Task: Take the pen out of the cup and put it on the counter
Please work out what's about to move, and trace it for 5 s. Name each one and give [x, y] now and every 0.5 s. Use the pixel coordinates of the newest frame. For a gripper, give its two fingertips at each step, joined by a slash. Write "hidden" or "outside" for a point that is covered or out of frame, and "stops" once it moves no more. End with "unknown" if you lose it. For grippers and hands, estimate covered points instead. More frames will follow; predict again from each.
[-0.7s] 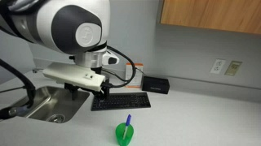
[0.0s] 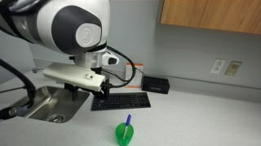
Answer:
pen with blue cap: [127, 127] [127, 127] [127, 127] [127, 127] [127, 127] [127, 127] [127, 126] [121, 124] [108, 120] [94, 117] [90, 117]
black robot gripper: [74, 100]/[104, 102] [86, 107]/[114, 109] [99, 113]/[124, 116] [108, 118]/[131, 122] [111, 118]/[131, 124] [117, 118]/[132, 125] [124, 118]/[132, 121] [122, 114]/[126, 116] [108, 109]/[113, 111] [93, 105]/[100, 106] [89, 104]/[95, 106]

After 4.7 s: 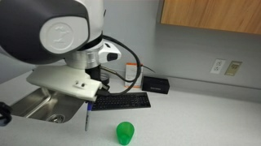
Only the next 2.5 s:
pen with blue cap: [88, 115] [92, 118] [95, 122] [100, 125] [106, 127] [111, 128]
black robot gripper: [87, 102]/[93, 104] [91, 106]/[97, 108] [94, 110]/[100, 111] [99, 113]/[104, 115] [106, 113]/[112, 115] [111, 113]/[119, 116]

